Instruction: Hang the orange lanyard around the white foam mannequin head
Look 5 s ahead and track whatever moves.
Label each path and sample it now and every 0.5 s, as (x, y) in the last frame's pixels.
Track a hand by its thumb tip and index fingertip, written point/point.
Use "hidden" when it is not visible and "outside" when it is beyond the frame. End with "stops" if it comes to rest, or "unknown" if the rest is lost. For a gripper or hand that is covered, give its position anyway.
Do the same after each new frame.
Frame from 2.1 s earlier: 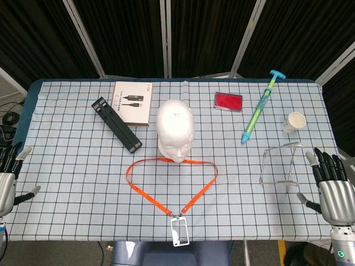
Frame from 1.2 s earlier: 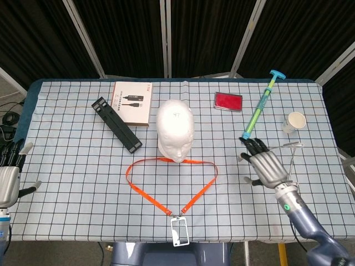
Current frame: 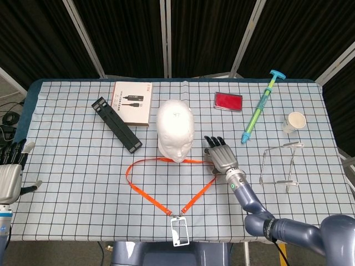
orange lanyard with badge holder: (172, 196) (173, 196) (174, 197) (175, 198) (175, 198) (175, 198) (175, 199) (175, 200) (174, 197) (172, 172) (173, 148)
black folding stand: (116, 125) (116, 125) (116, 125) (116, 125) (116, 125) (116, 125) (116, 126) (113, 130) (112, 134) stops
left robot hand: (41, 181)/(33, 143) (41, 181)/(33, 143) (52, 176)/(48, 141) (82, 166)/(85, 140) (125, 165)/(130, 151) (140, 167)/(145, 159) (141, 167)/(144, 164) (138, 167)/(140, 164) (129, 162)/(130, 159) (120, 147)/(122, 144) (122, 127)/(123, 124)
right robot hand: (213, 172)/(207, 158) (212, 168)/(211, 164) (213, 167)/(212, 165) (215, 167)/(213, 165) (215, 168)/(213, 165) (215, 168)/(214, 165) (216, 168)/(215, 165) (215, 168)/(214, 165) (215, 163)/(213, 161) (217, 148)/(216, 145) (219, 127)/(219, 125)

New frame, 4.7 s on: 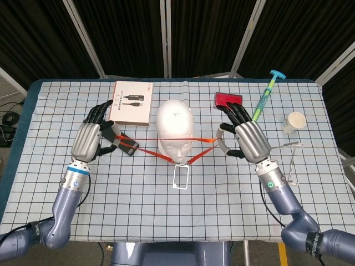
orange lanyard with badge holder: (171, 156) (174, 143) (175, 133) (180, 136) (181, 137) (181, 137) (181, 137) (181, 137) (181, 137) (181, 137) (181, 145)
left robot hand: (118, 139)/(119, 136) (125, 119)/(126, 116) (131, 103)/(132, 100) (136, 109)/(130, 78) (125, 113)/(120, 73) (80, 140)/(74, 101) (61, 168)/(54, 130) (57, 167)/(48, 130) stops
right robot hand: (219, 140)/(218, 137) (219, 119)/(219, 116) (216, 101)/(217, 98) (215, 105)/(222, 73) (230, 97)/(230, 68) (258, 132)/(243, 112) (230, 172)/(213, 161) (200, 181)/(184, 170) (193, 184)/(181, 175) (195, 187)/(183, 177) (194, 197)/(180, 189)

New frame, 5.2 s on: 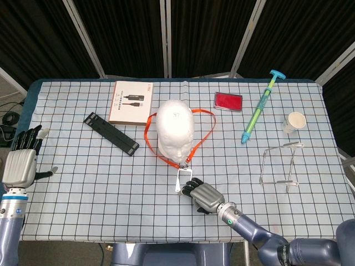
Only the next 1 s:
orange lanyard with badge holder: (180, 147) (180, 156) (180, 156)
right robot hand: (194, 201)/(179, 194) (196, 217)/(180, 211) (219, 198)/(202, 186)

